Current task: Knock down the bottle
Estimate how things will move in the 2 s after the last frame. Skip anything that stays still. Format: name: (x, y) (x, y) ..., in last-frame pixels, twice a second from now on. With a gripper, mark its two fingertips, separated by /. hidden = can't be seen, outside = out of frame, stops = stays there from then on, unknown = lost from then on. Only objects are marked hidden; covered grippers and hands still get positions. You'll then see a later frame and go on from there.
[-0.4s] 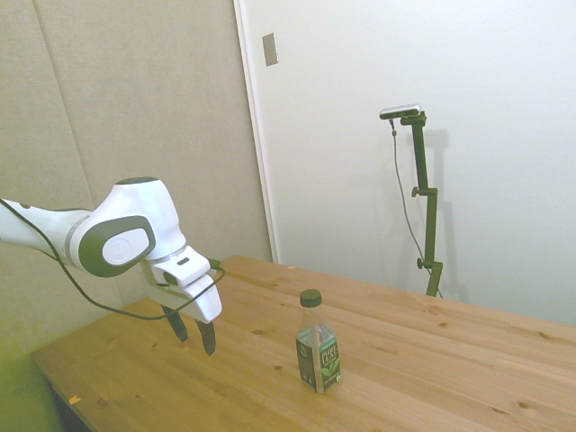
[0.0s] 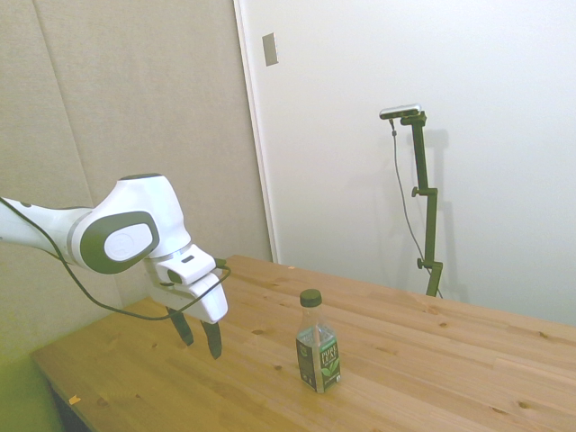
clear plastic bottle with green label: (318, 347) (318, 347) (318, 347) (327, 340) (333, 337)
gripper: (214, 351)/(190, 339) (248, 348)/(231, 338) (285, 341)/(277, 336) (308, 316)/(308, 316) (343, 298)/(343, 298)

